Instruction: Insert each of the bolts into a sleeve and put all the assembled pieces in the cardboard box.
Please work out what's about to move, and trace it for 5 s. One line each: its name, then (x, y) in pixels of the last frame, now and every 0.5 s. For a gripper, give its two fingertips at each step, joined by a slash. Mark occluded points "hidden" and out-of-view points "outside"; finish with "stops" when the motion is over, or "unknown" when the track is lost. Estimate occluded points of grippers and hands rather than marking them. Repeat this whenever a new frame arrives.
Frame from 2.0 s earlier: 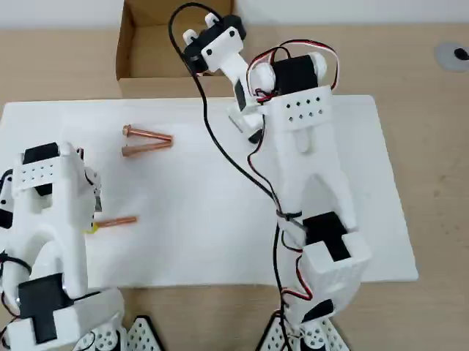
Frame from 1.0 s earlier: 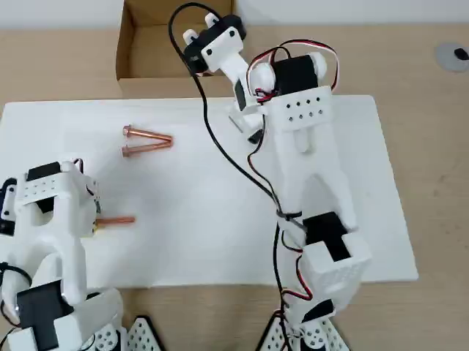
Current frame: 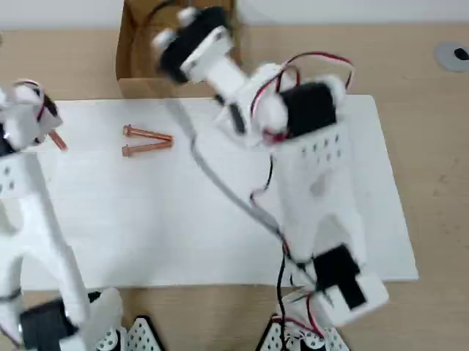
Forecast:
copper bolt: (51, 133) (62, 108) (84, 129) (78, 133) (136, 156) (152, 143) (144, 140) (141, 139) (154, 144) stops
left gripper: (40, 129)/(48, 121) (53, 112)/(70, 105) (75, 130)/(95, 123) (45, 137)/(70, 124) (106, 151)/(131, 145) (129, 134)/(152, 130) (120, 132)/(143, 126) (115, 131)/(139, 124) (129, 135)/(154, 129) (130, 134)/(156, 129) (134, 134)/(159, 130)
right gripper: (253, 121)/(266, 112) (216, 121)/(233, 110) (196, 167)/(212, 156) (169, 168)/(185, 154) (171, 173)/(188, 159) (171, 173)/(188, 159) (172, 171)/(189, 157) stops

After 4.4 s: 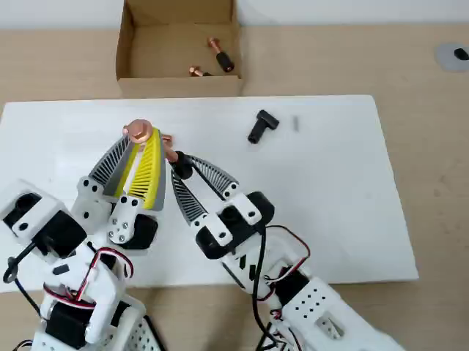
copper bolt: (155, 145) (157, 144) (159, 144) (161, 143) (162, 143) (164, 143) (173, 145) (179, 159) (190, 155) (196, 107) (206, 44)
black sleeve: (182, 165) (182, 165) (183, 165) (183, 165) (183, 165) (184, 165) (186, 166) (184, 168) (191, 160) (197, 115) (207, 56)
left gripper: (130, 135)/(155, 129) (133, 134)/(158, 130) (137, 134)/(161, 130) (140, 133)/(163, 130) (141, 132)/(164, 129) (143, 132)/(166, 128) (156, 137)/(177, 135) (168, 157)/(187, 160) (169, 162)/(191, 169) (117, 147)/(151, 151) (79, 140)/(114, 137)
right gripper: (173, 170)/(191, 156) (173, 171)/(191, 156) (174, 171)/(191, 156) (174, 172)/(191, 156) (174, 172)/(191, 156) (175, 172)/(191, 156) (178, 172)/(192, 155) (176, 172)/(192, 156) (180, 161)/(200, 147) (185, 115)/(205, 103) (191, 41)/(212, 36)

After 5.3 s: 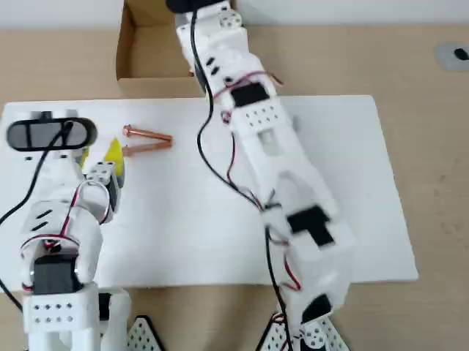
left gripper: (85, 145)/(116, 138) (91, 151)/(112, 146) (97, 156)/(109, 153) (97, 162)/(109, 159) (98, 164)/(109, 161) (98, 166)/(110, 163) (99, 167)/(110, 165) (99, 169)/(110, 166) (99, 173)/(110, 171) (103, 156)/(114, 153) (112, 140)/(122, 133)
right gripper: (187, 23)/(204, 18) (203, 37)/(219, 32) (216, 50)/(232, 46) (218, 60)/(234, 57) (216, 62)/(233, 58) (214, 63)/(232, 60) (219, 67)/(239, 63) (235, 68)/(256, 64) (263, 74)/(283, 72) (277, 114)/(296, 108) (281, 156)/(297, 146)

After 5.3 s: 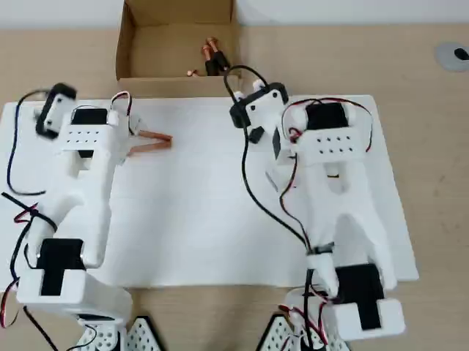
copper bolt: (147, 134) (147, 134) (147, 134) (147, 134) (147, 134) (147, 134) (147, 134) (147, 134) (148, 134) (140, 141) (126, 152)
copper bolt: (147, 148) (147, 147) (147, 145) (147, 144) (147, 143) (147, 144) (147, 145) (147, 146) (148, 146) (140, 150) (126, 157)
left gripper: (119, 145)/(128, 135) (128, 153)/(136, 137) (130, 152)/(137, 136) (128, 152)/(137, 135) (108, 148)/(117, 129) (115, 150)/(124, 129) (122, 152)/(130, 129) (129, 153)/(136, 129) (135, 153)/(140, 129) (128, 155)/(133, 134) (112, 160)/(119, 143)

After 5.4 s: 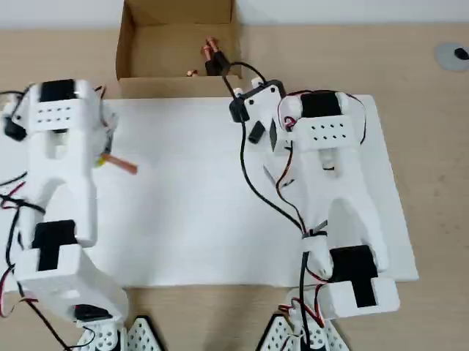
copper bolt: (115, 160) (99, 158) (105, 162) (123, 176) (140, 191) (158, 209) (159, 227) stops
copper bolt: (114, 162) (95, 159) (100, 164) (100, 163) (100, 163) (99, 164) (96, 165) (97, 165) (98, 165) (98, 163) (93, 152)
left gripper: (99, 163)/(108, 149) (88, 151)/(103, 148) (95, 157)/(108, 154) (99, 160)/(117, 150) (103, 162)/(126, 146) (103, 162)/(128, 140) (83, 155)/(100, 127) (87, 156)/(103, 132) (90, 160)/(103, 143) (89, 161)/(100, 153) (86, 150)/(98, 143)
right gripper: (287, 173)/(304, 162) (287, 173)/(304, 162) (293, 172)/(311, 162) (293, 172)/(311, 162) (293, 172)/(311, 162) (293, 172)/(311, 162) (297, 171)/(315, 161) (297, 170)/(315, 160) (297, 170)/(315, 160) (298, 168)/(316, 158) (290, 153)/(310, 146)

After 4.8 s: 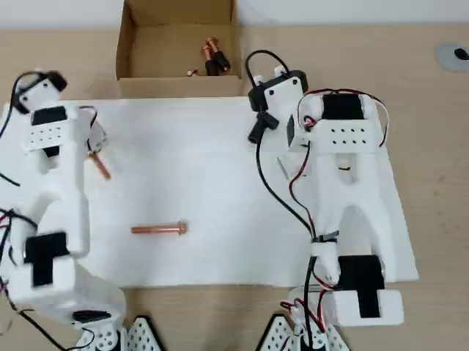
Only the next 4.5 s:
copper bolt: (96, 160) (89, 139) (119, 145) stops
left gripper: (87, 156)/(97, 150) (84, 140)/(100, 134) (114, 147)/(128, 144) stops
right gripper: (299, 165)/(317, 155) (276, 135)/(300, 132) (248, 137)/(281, 132) (247, 131)/(278, 124) (248, 133)/(280, 126) (250, 134)/(281, 127) (251, 136)/(283, 129) (247, 132)/(277, 126) (244, 130)/(273, 123) (244, 130)/(270, 123)

